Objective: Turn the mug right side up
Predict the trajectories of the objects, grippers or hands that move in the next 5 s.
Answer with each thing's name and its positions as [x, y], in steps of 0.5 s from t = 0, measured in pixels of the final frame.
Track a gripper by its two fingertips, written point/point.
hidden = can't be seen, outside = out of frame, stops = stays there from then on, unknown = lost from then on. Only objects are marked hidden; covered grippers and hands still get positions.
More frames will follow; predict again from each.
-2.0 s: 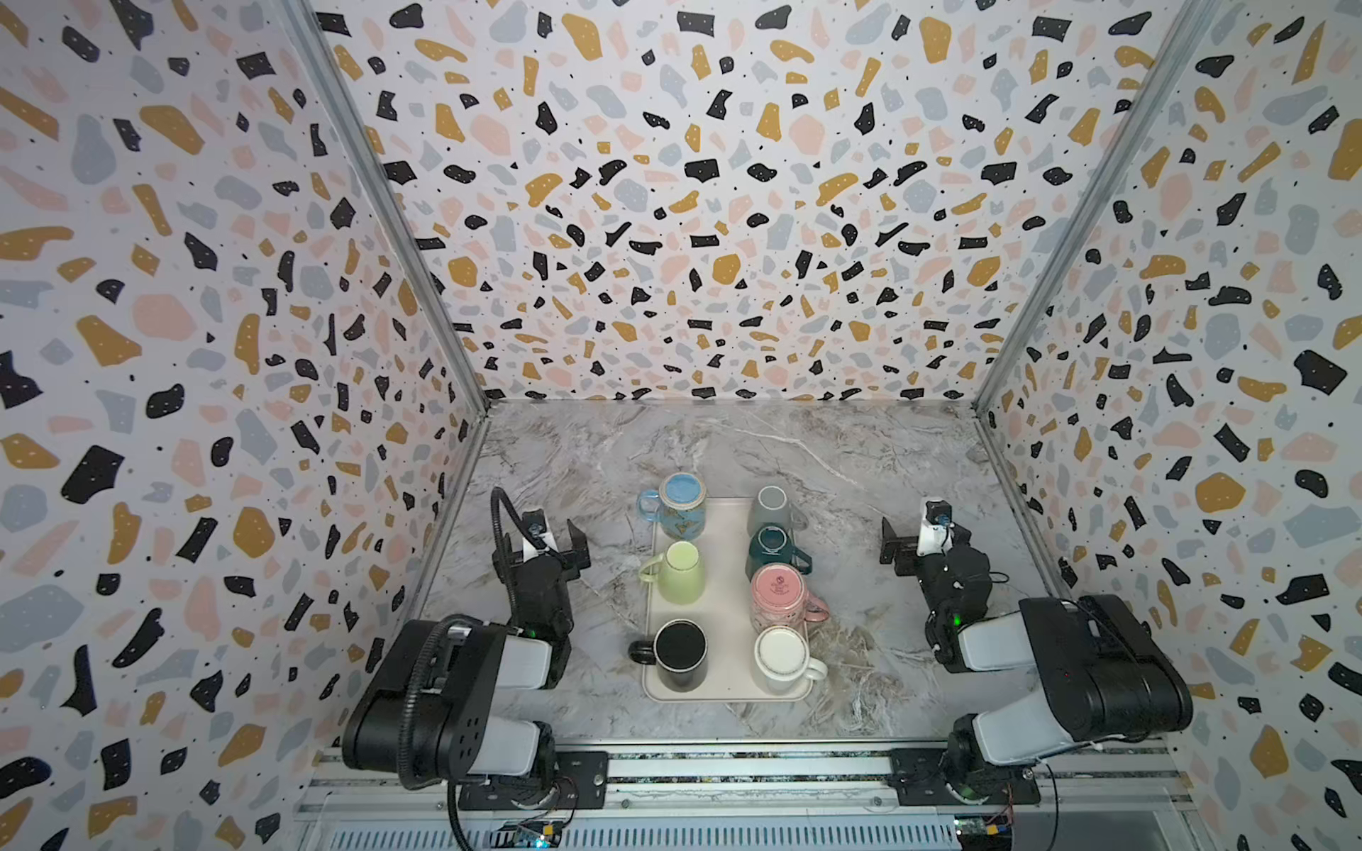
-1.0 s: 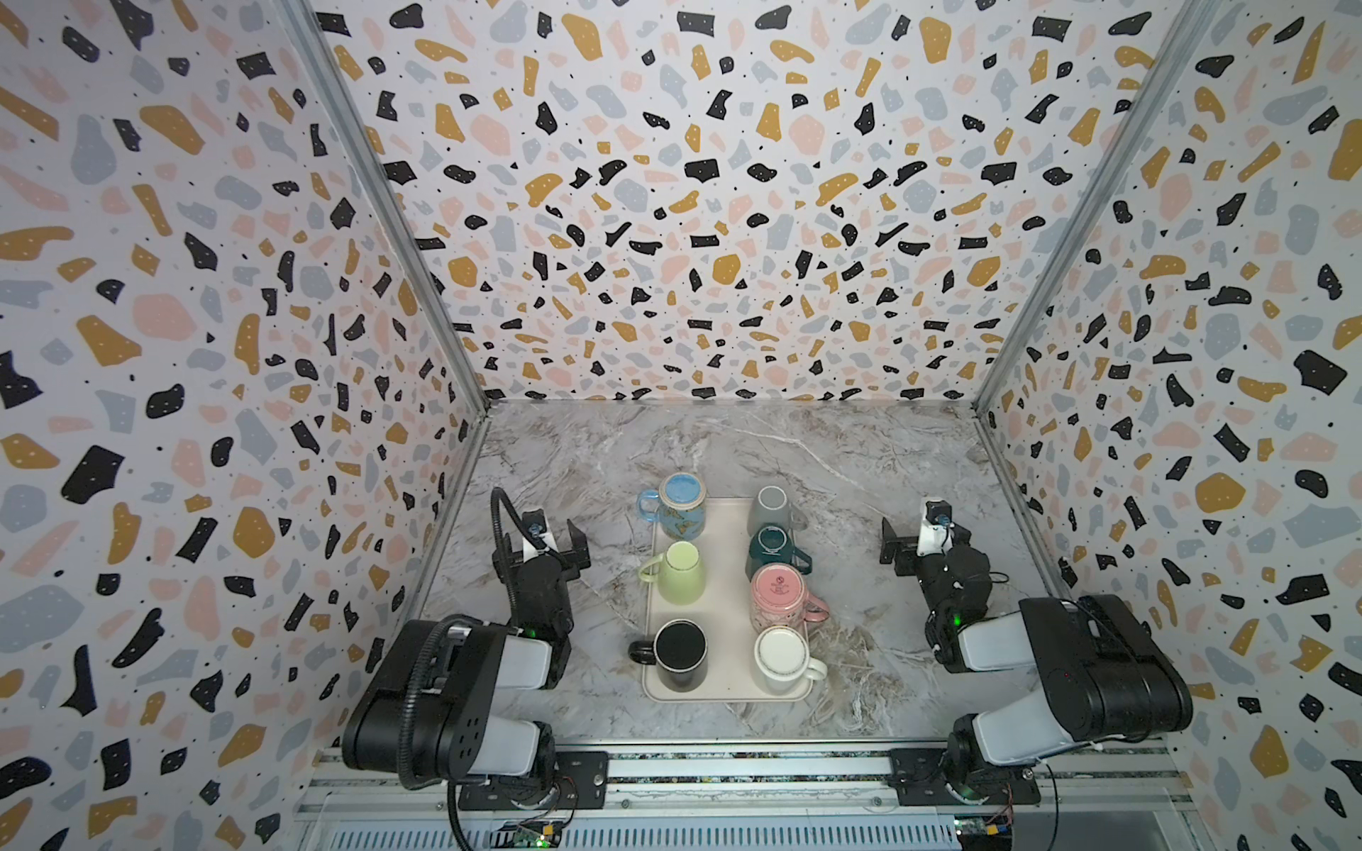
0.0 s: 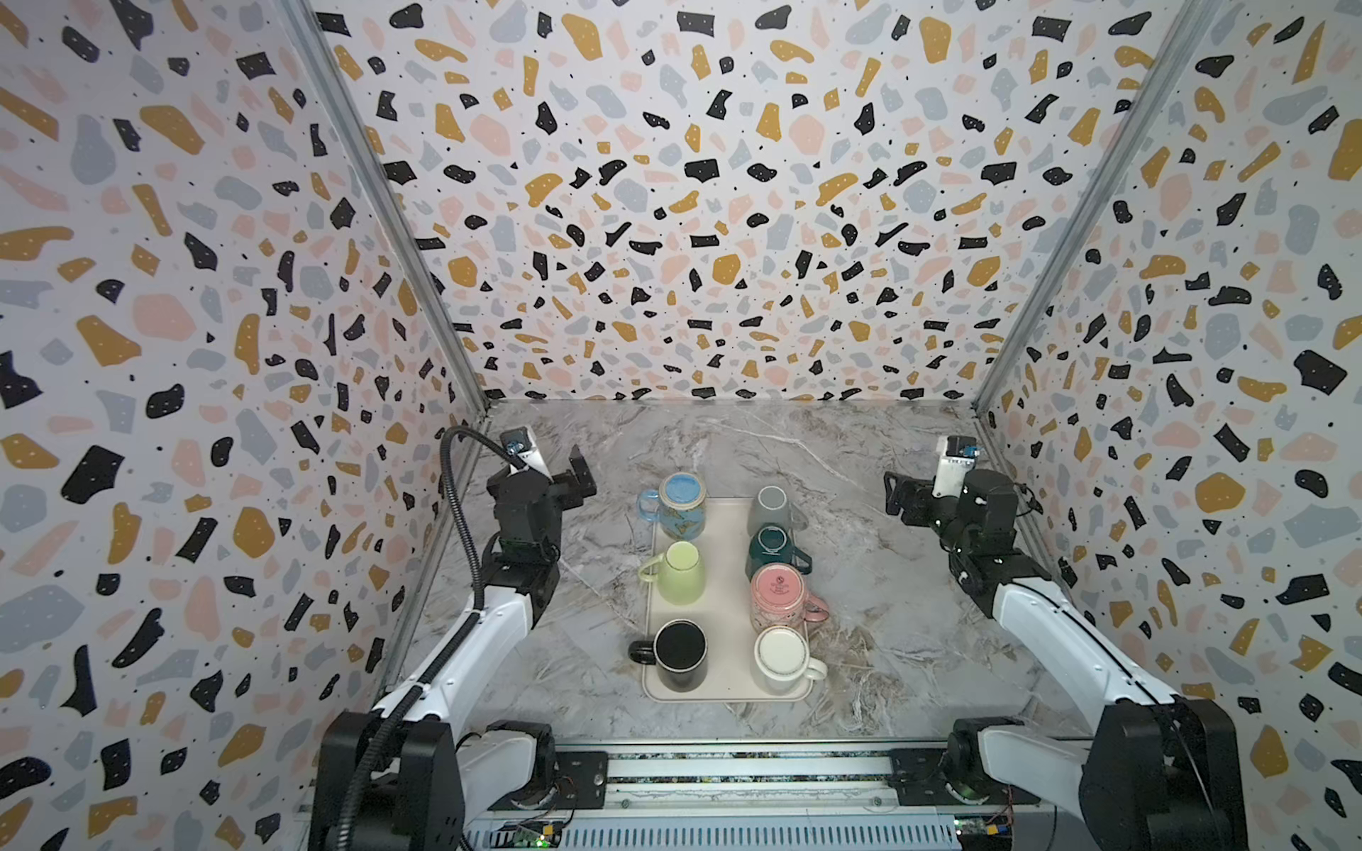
robot's left gripper: [519, 461]/[576, 448] [538, 466]/[584, 447] [551, 469]/[584, 445] stops
robot's right gripper: [886, 474]/[929, 478] [857, 480]/[878, 498] [840, 489]/[843, 516] [806, 498]/[807, 523] [800, 497]/[798, 522] [795, 490]/[793, 512] [783, 486]/[781, 504] [778, 486]/[777, 500] [774, 486]/[773, 491] [771, 478]/[771, 480] [770, 476]/[770, 478]

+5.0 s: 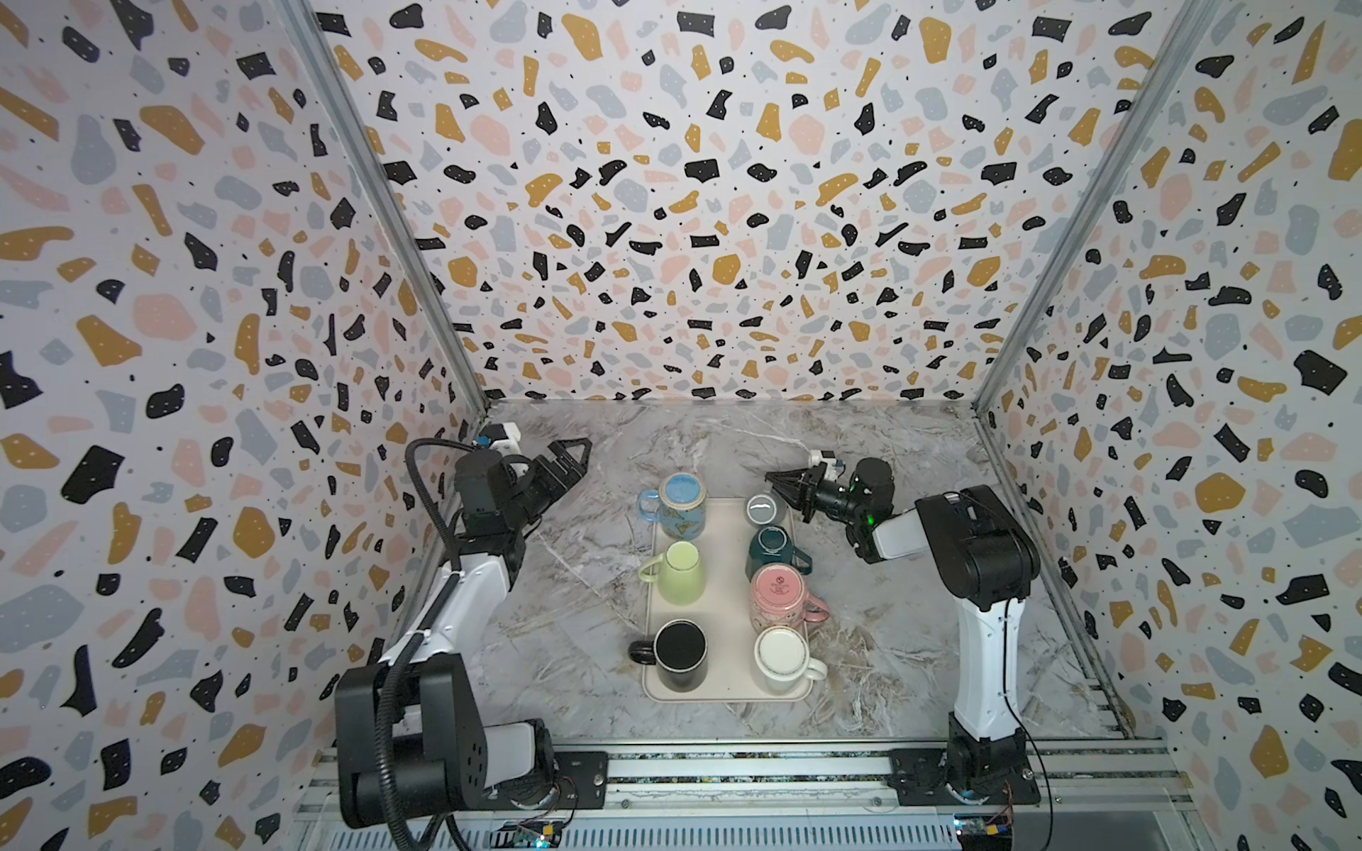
grey mug: [762, 508] [762, 483] [748, 475] [736, 484] [728, 490] [725, 492] [721, 493] [721, 490] [724, 487] [727, 479] [713, 453]
robot's left gripper: [559, 468]/[587, 443] [560, 444]/[586, 422] [582, 414]/[609, 399] [624, 428]/[649, 424] [650, 464]/[671, 467] [682, 493]/[699, 500] [692, 501]/[703, 505] [695, 509]/[704, 512] [701, 513]/[704, 513] [706, 499]/[709, 500] [710, 467]/[712, 467]
robot's right gripper: [770, 475]/[770, 477] [761, 451]/[762, 453] [726, 460]/[728, 460] [707, 468]/[709, 465] [696, 511]/[697, 508] [698, 516]/[699, 513] [696, 530]/[697, 526] [694, 528]/[695, 525] [695, 529]/[696, 526] [700, 519]/[702, 513] [707, 521]/[720, 490]

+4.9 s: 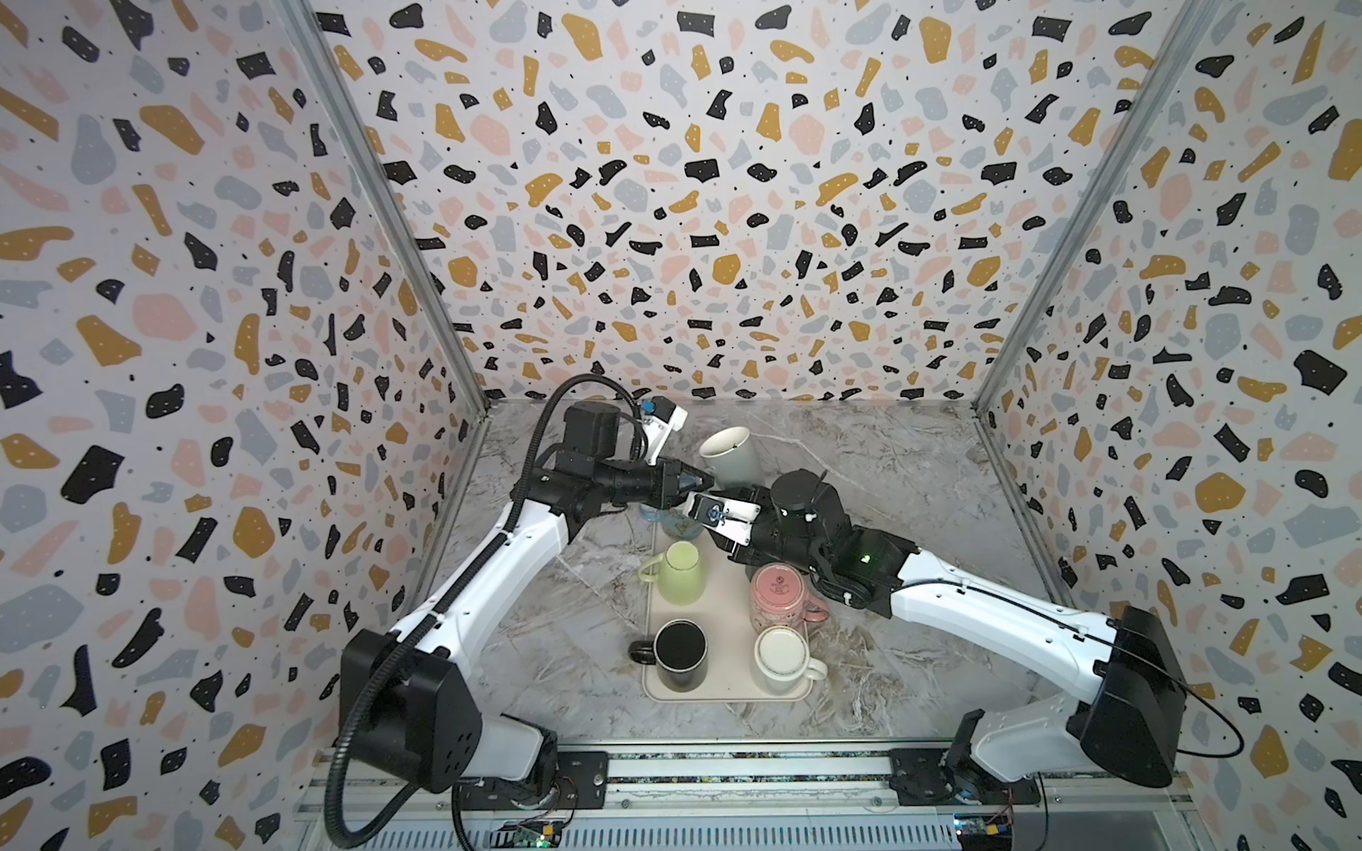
grey mug: [732, 462] [660, 428] [604, 424] [596, 444] [601, 450] stops
robot's left gripper: [710, 479]/[712, 480] [654, 405]/[658, 405] [605, 437]/[609, 437] [595, 455]/[599, 454] [599, 452]/[603, 451] [603, 452]/[607, 451] [606, 453]/[610, 452] [607, 455]/[612, 455] [603, 460]/[616, 458] [599, 459]/[618, 456] [607, 456]/[627, 453]
robot's right gripper: [702, 520]/[712, 495] [737, 513]/[761, 474] [759, 509]/[789, 476] [757, 508]/[788, 477] [756, 509]/[787, 478] [756, 510]/[787, 480] [756, 511]/[787, 481] [757, 513]/[787, 483] [757, 516]/[787, 486] [759, 514]/[791, 485] [781, 468]/[819, 455]

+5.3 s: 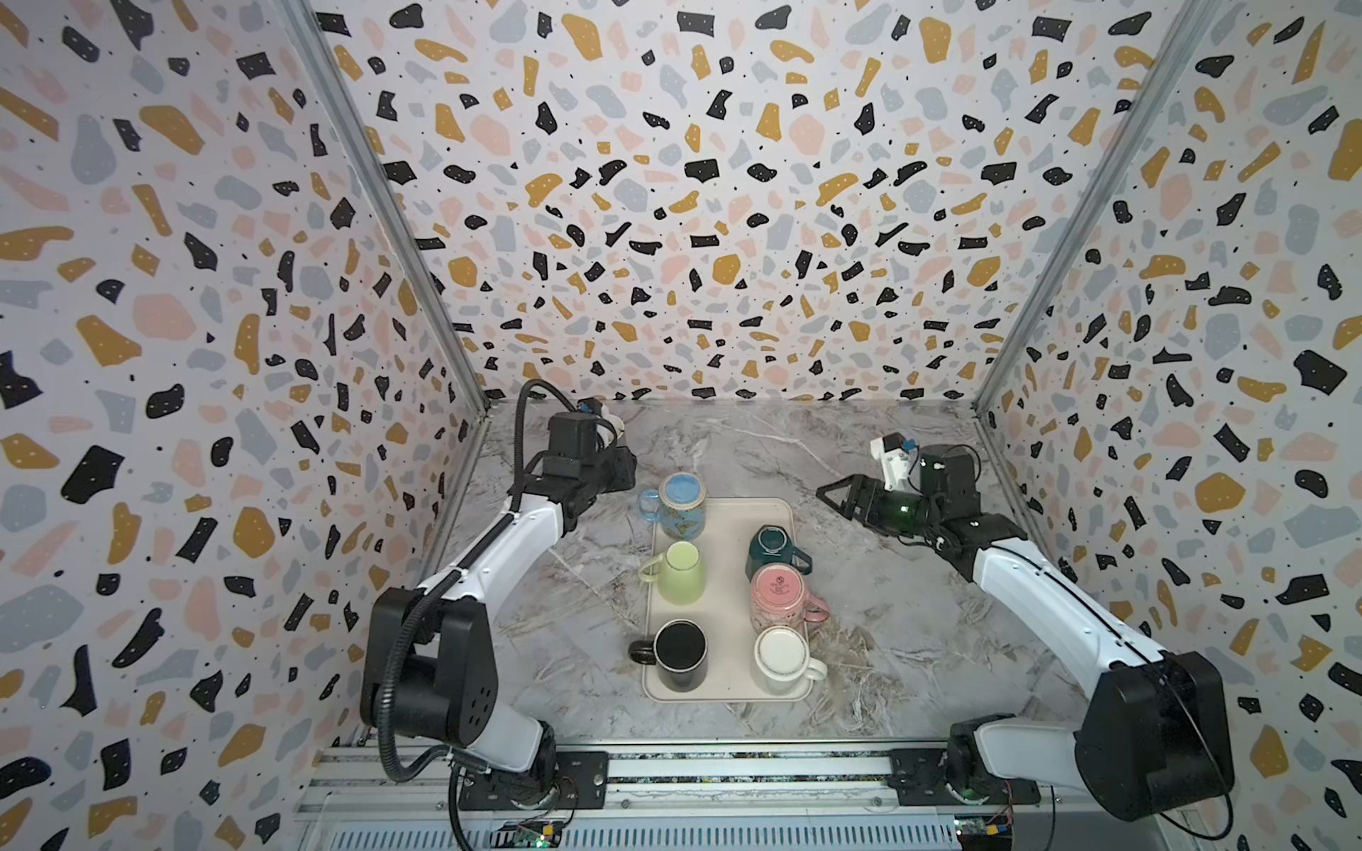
robot's right gripper: [817, 493]/[838, 505] [816, 548]/[821, 569] [813, 544]/[815, 568] [808, 537]/[810, 562] [799, 540]/[800, 566] [794, 534]/[794, 560] [793, 525]/[793, 550] [791, 517]/[789, 538] [785, 516]/[781, 534] [782, 517]/[779, 527] [776, 509]/[775, 512]

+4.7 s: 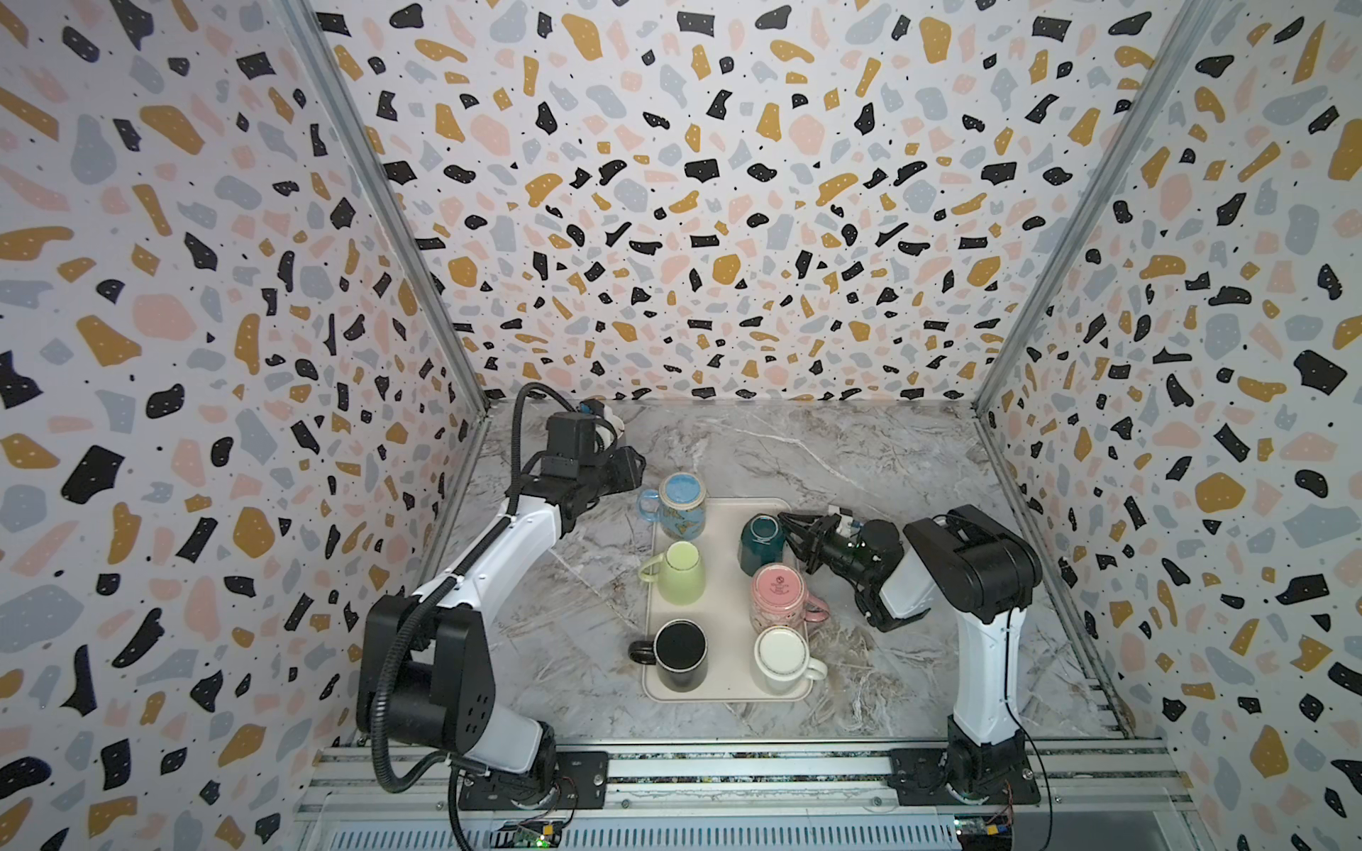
dark teal mug: [764, 543] [764, 538] [762, 536] [762, 525] [751, 498] [745, 496] stops
robot's left gripper: [625, 465]/[646, 460] [625, 466]/[645, 462] [624, 465]/[645, 460] [621, 453]/[643, 449] [633, 419]/[654, 417] [678, 445]/[697, 446] [704, 465]/[721, 469] [714, 483]/[732, 487] [712, 491]/[727, 495] stops
robot's right gripper: [780, 516]/[778, 524] [775, 509]/[774, 511] [771, 505]/[771, 507] [764, 494]/[764, 497] [741, 464]/[743, 464] [719, 503]/[720, 501] [718, 520]/[719, 517] [711, 520]/[712, 517] stops

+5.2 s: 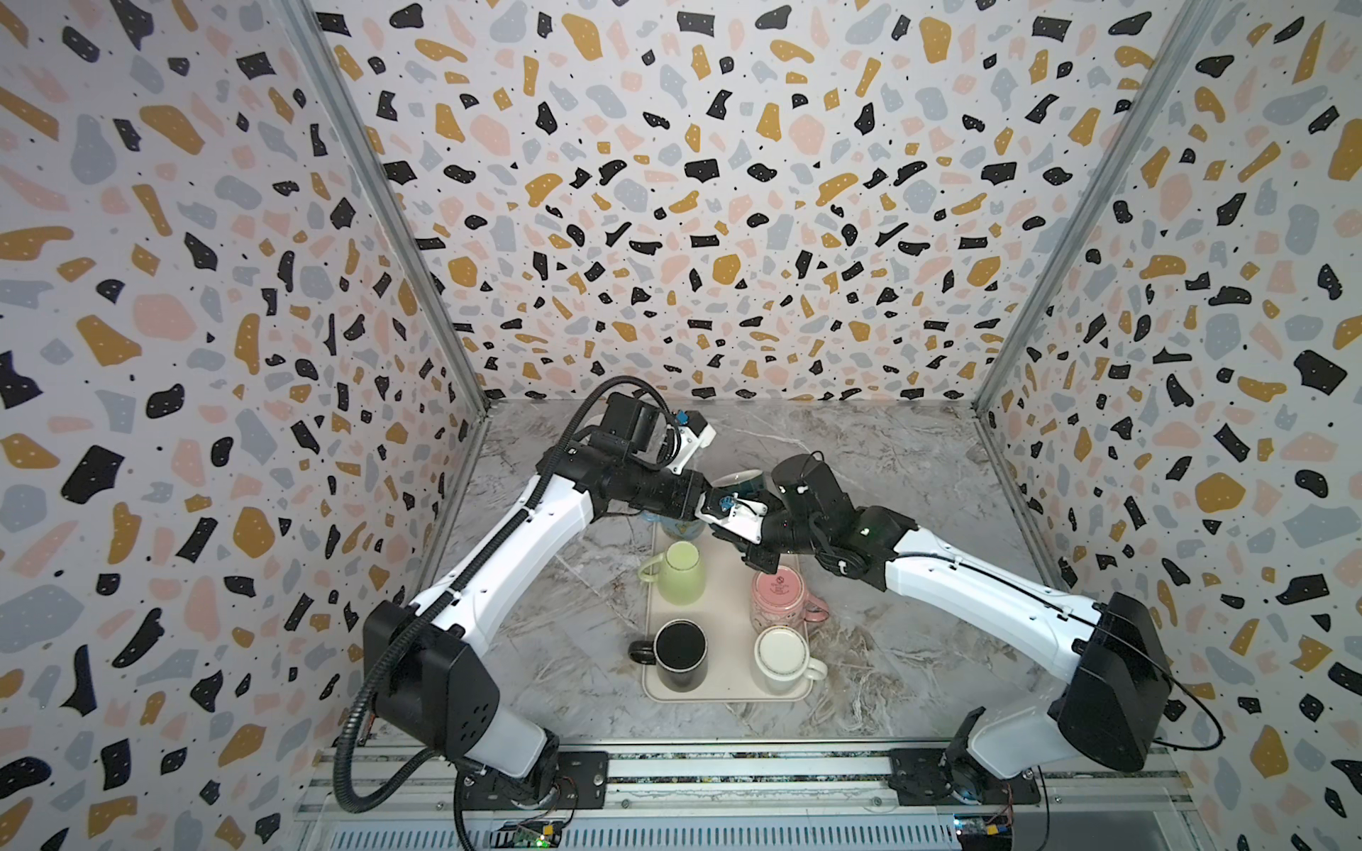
dark teal mug: [741, 502] [743, 501] [746, 496] [754, 485] [758, 483] [760, 491] [760, 506] [758, 495] [753, 468] [736, 443] [715, 419]
robot's left gripper: [720, 504]/[727, 506] [725, 508]/[730, 509] [727, 505]/[732, 506] [735, 493]/[739, 494] [738, 489]/[742, 490] [743, 480]/[747, 481] [745, 485]/[749, 485] [744, 471]/[748, 472] [737, 449]/[742, 449] [722, 428]/[727, 428] [697, 399]/[701, 399]
robot's right gripper: [714, 533]/[715, 529] [717, 534]/[718, 531] [718, 529]/[719, 526] [724, 518]/[725, 515] [722, 517]/[729, 500] [729, 525]/[744, 489] [754, 495]/[777, 459] [769, 496]/[794, 463] [781, 488]/[808, 457] [790, 482]/[819, 453] [792, 485]/[819, 458]

